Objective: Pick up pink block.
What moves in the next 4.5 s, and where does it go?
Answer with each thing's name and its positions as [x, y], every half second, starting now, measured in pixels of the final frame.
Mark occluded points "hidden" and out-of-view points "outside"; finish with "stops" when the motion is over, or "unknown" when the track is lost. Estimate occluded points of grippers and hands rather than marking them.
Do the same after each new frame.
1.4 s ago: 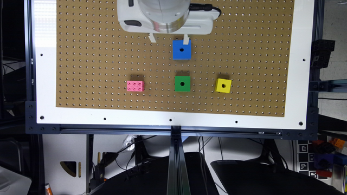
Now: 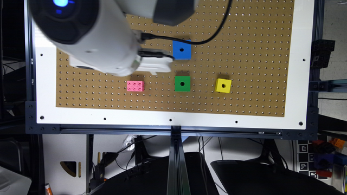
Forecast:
gripper: [138, 70] [114, 71] [120, 75] [125, 79] [131, 83] [136, 84] [137, 85] [137, 85] [136, 85] [129, 83]

